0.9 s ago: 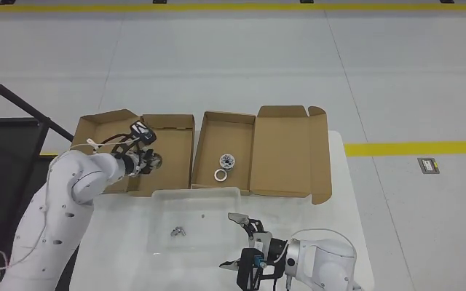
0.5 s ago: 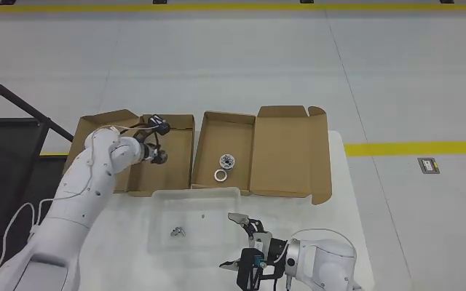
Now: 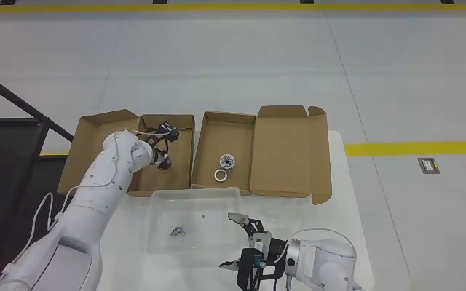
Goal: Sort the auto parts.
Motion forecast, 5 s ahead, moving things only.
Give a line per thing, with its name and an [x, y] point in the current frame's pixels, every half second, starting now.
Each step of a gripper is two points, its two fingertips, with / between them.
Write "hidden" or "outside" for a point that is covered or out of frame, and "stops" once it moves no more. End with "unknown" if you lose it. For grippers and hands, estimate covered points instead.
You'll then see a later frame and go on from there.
small metal elbow fitting: [178, 232] [178, 232] [178, 232] [178, 232] [178, 232] [178, 232] [178, 232] [181, 228] [180, 207] [165, 176] [154, 159]
robot's left gripper: [162, 156]/[171, 165] [156, 135]/[175, 157] [166, 163]/[178, 204] [170, 183]/[181, 231] [169, 208]/[173, 253] [173, 211]/[176, 250] [178, 216]/[180, 242] [180, 225]/[180, 233] [186, 208]/[186, 210] [157, 165]/[158, 166] [159, 159]/[159, 160]

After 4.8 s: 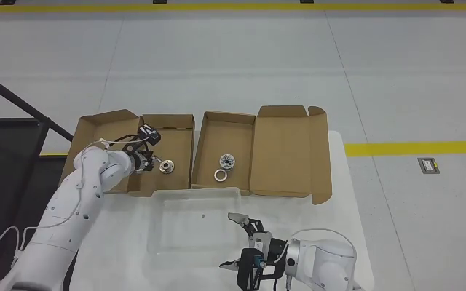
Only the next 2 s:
robot's left gripper: [154, 159]/[155, 159] [158, 160]/[159, 161] [154, 153]/[171, 167] [149, 146]/[174, 173] [153, 174]/[170, 217]

